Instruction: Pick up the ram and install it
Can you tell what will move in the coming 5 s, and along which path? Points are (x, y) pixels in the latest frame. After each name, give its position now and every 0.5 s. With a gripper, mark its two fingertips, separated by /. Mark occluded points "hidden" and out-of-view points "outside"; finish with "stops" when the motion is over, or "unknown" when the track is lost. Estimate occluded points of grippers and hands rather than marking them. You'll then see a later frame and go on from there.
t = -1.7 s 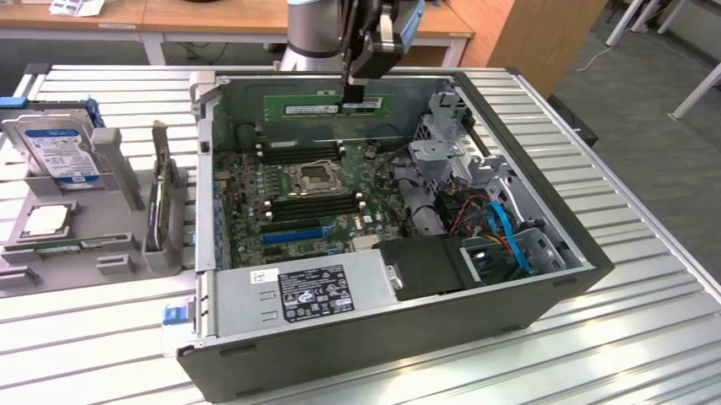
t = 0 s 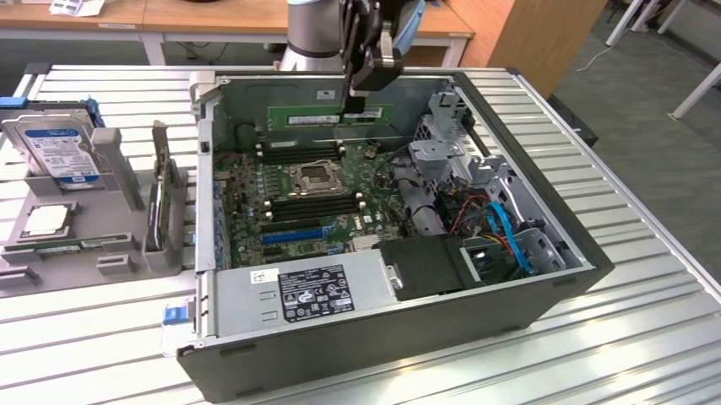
green RAM stick: (330, 117) (329, 123) (329, 130) (328, 136) (328, 140) (327, 145) stops
black robot gripper: (354, 114)/(353, 109) (353, 120)/(352, 115) (352, 126)/(351, 122) (351, 133)/(349, 128) (350, 137)/(349, 133) (349, 141)/(348, 137) stops

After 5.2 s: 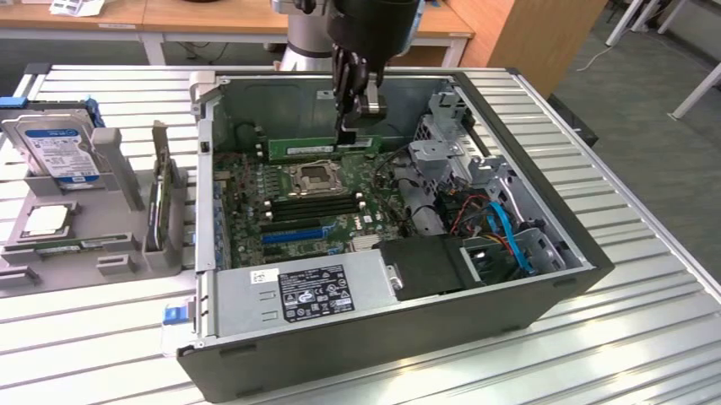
green RAM stick: (324, 147) (323, 143) (321, 138) (320, 135) (318, 131) (318, 126) (317, 125) (316, 125) (316, 128) (316, 132) (315, 135)
black robot gripper: (346, 144)/(345, 139) (344, 140)/(343, 135) (342, 135)/(341, 130) (341, 131)/(340, 126) (340, 127)/(338, 122) (338, 123)/(337, 118) (337, 121)/(336, 117) (337, 122)/(336, 117) (336, 125)/(335, 121) (335, 128)/(335, 124) (335, 132)/(335, 127)

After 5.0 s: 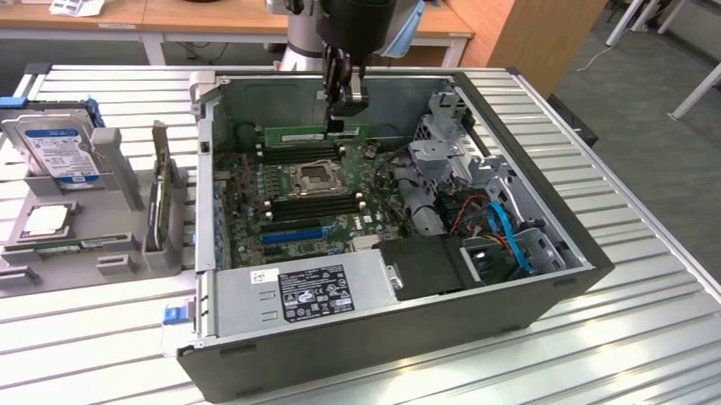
green RAM stick: (315, 135) (315, 136) (315, 137) (315, 138) (315, 140) (314, 144) (314, 148) (313, 152) (313, 156) stops
black robot gripper: (335, 132)/(335, 127) (335, 133)/(335, 128) (335, 133)/(335, 129) (335, 134)/(335, 130) (335, 137)/(334, 132) (334, 141)/(333, 137) (333, 146)/(332, 141) (333, 150)/(331, 146) (332, 153)/(331, 149) stops

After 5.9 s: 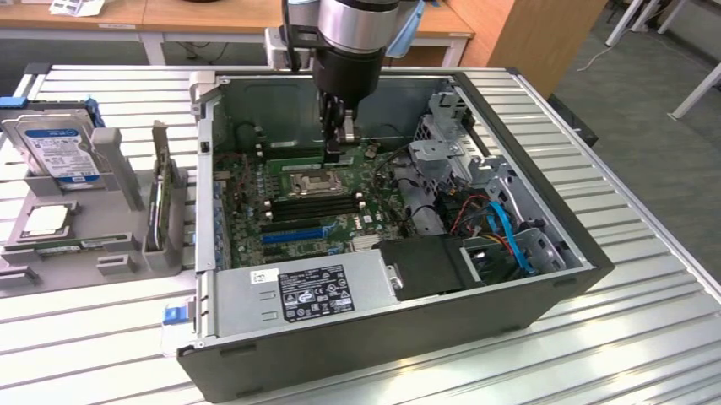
green RAM stick: (313, 165) (313, 168) (313, 171) (313, 174) (313, 176) (313, 178) stops
black robot gripper: (331, 163)/(330, 159) (331, 166)/(330, 161) (330, 168)/(329, 164) (329, 171)/(329, 166) (329, 173)/(329, 169) (329, 175)/(329, 171) stops

